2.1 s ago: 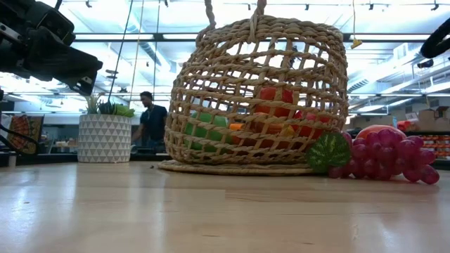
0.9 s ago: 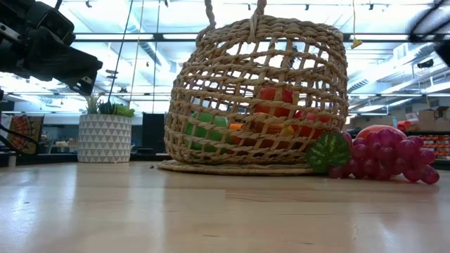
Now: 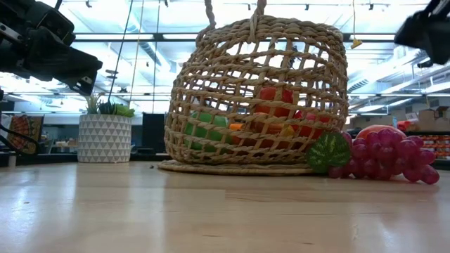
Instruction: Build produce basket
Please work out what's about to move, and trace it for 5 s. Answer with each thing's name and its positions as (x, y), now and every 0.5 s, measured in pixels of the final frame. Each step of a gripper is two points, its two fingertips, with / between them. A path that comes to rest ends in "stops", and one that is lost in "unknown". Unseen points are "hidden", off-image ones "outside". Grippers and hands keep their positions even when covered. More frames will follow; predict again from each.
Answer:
robot's right gripper: outside/(441, 64) outside outside outside outside outside/(445, 22) outside outside outside outside outside

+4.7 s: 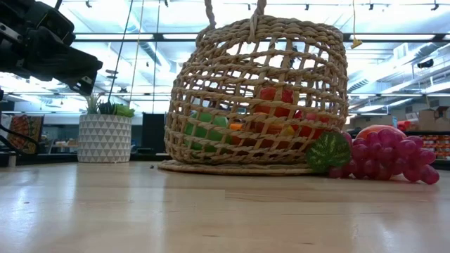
dark red apple: hidden hidden hidden (262, 17) (256, 62) (244, 113) (246, 131) (246, 135) stops
round red fruit: (274, 105) (274, 105) (274, 105) (274, 105) (274, 105) (273, 108) (269, 120) stops
robot's right gripper: outside outside outside (254, 12)/outside (249, 64)/(242, 49) (245, 40)/(250, 34) outside outside (432, 15)/(405, 59) (403, 94)/(400, 115) (378, 106)/(378, 118)

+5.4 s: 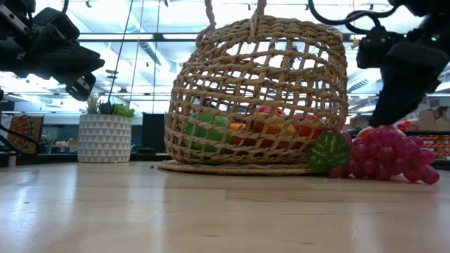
red tomato: (381, 148) (380, 144) (379, 141) (372, 109) (367, 59) (352, 22) hidden hidden (293, 0) (289, 5) (283, 14)
robot's right gripper: (368, 125)/(371, 132) (361, 133)/(366, 140) (376, 151)/(380, 159) (365, 102)/(367, 132) (358, 46)/(354, 96) outside/(327, 22) outside outside outside/(290, 7) outside/(275, 12) (280, 8)/(285, 30)

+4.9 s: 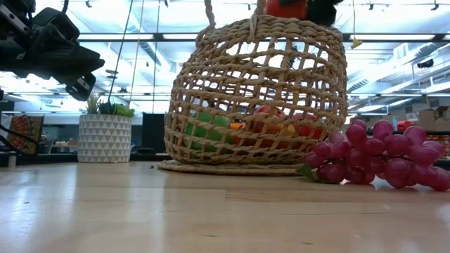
red tomato: (285, 9) (274, 32) (268, 40) (269, 45) (264, 57) (261, 77) (255, 91) (249, 106) stops
robot's right gripper: (280, 3)/(285, 26) (272, 33)/(277, 46) (267, 40)/(269, 46) (282, 50)/(264, 44) (270, 64)/(254, 58) (267, 84)/(250, 76) (271, 85)/(257, 82) (252, 30)/(246, 30) outside/(274, 7) (302, 38)/(319, 42) (313, 88)/(331, 89)

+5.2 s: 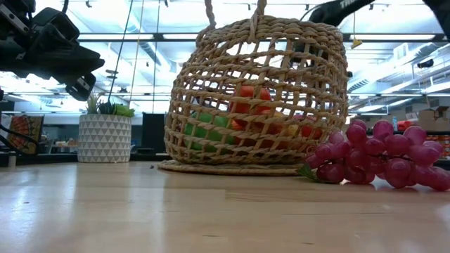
robot's right gripper: (318, 103)/(334, 102) (325, 112)/(341, 110) (339, 124)/(356, 121) (335, 107)/(353, 107) (322, 54)/(342, 59) outside outside outside outside outside outside

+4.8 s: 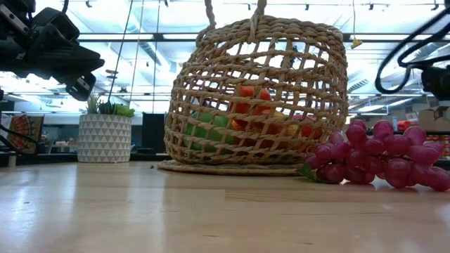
green pear: hidden hidden hidden (429, 84) hidden hidden hidden hidden hidden (297, 0) (282, 2)
robot's right gripper: outside outside outside (382, 44)/(416, 77) outside outside outside outside outside outside outside/(282, 10)

